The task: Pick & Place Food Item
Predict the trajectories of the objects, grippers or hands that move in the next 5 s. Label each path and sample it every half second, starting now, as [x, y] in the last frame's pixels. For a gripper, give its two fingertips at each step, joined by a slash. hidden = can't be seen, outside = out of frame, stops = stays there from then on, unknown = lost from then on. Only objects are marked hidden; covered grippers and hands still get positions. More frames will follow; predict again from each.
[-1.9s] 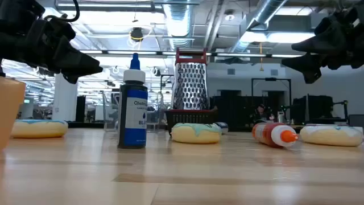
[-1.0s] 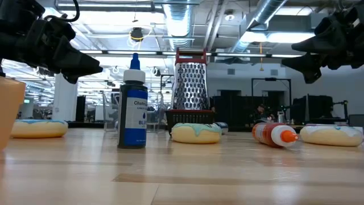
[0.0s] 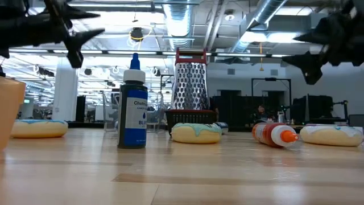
translucent pink item: hidden hidden hidden hidden hidden hidden [361, 150] [354, 122] hidden hidden hidden
robot's left gripper: [105, 29]/[101, 16] [97, 2]/outside outside outside outside outside outside outside outside outside outside
robot's right gripper: [289, 39]/[280, 57] [294, 2]/[283, 25] outside outside outside outside outside outside outside outside outside

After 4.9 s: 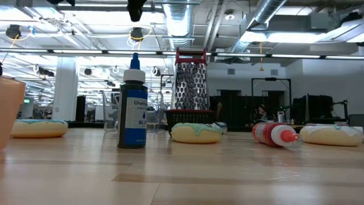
robot's left gripper: outside outside outside outside outside outside outside outside [57, 18]/outside [82, 60]/[87, 49] [49, 75]/[54, 67]

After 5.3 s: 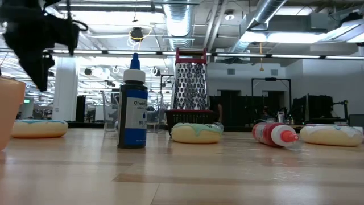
blue-iced donut: [38, 129] [38, 129] [38, 129] [38, 129] [38, 129] [38, 129] [38, 129] [38, 129] [38, 129] [36, 128] [87, 65]
robot's left gripper: [46, 92]/[41, 83] [43, 113]/[40, 109] [51, 108]/[49, 102] [42, 82]/[38, 56] [41, 97]/[17, 83] [45, 110]/[28, 105] [42, 120]/[23, 117] [41, 124]/[24, 124] [40, 130]/[27, 129] [38, 127]/[34, 126] [96, 43]/[93, 37]

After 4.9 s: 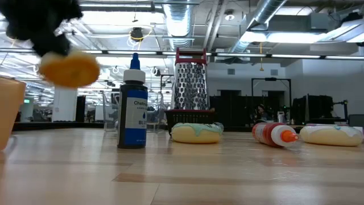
blue-iced donut: [69, 68] [159, 52] [193, 79] [191, 96] [191, 102] [191, 105] [191, 113] stops
robot's left gripper: [76, 62]/[72, 56] [162, 47]/[161, 42] [195, 73]/[194, 68] [192, 95]/[191, 89] [191, 97]/[190, 90] [191, 99]/[189, 92] [192, 100]/[190, 92] [199, 95]/[198, 89] [177, 54]/[167, 40] [197, 41]/[186, 29] [218, 61]/[213, 52]

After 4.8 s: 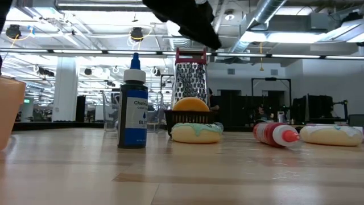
mint-iced donut: [196, 133] [196, 133] [196, 133] [196, 133] [197, 133] [197, 133] [198, 133] [201, 132] [205, 86] [197, 66] [190, 86]
robot's left gripper: [219, 45]/[209, 34] [202, 95]/[197, 90] [204, 117]/[202, 120] [204, 118]/[204, 121] [205, 127]/[205, 130] [198, 128]/[198, 133] [202, 129]/[203, 132] [203, 130]/[205, 131] [213, 84]/[216, 80] [195, 41]/[196, 32] [190, 87]/[190, 81]

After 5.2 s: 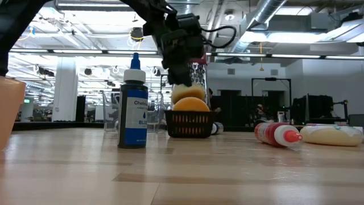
mint-iced donut: [189, 96] [188, 102] [188, 108] hidden hidden hidden hidden hidden hidden hidden hidden
white-iced donut: [332, 136] [332, 136] [332, 136] [332, 136] [332, 136] [332, 136] [332, 136] [331, 136] [329, 136] [315, 129] [260, 96]
robot's left gripper: [190, 91]/[190, 85] [192, 99]/[192, 94] [192, 99]/[192, 93] [192, 101]/[192, 93] [193, 49]/[193, 38] outside outside outside outside outside outside
robot's right gripper: outside outside outside outside outside [312, 47]/[324, 60] [323, 108]/[334, 115] [325, 143]/[333, 142] [315, 139]/[323, 137] [317, 138]/[321, 137] [260, 72]/[263, 77]

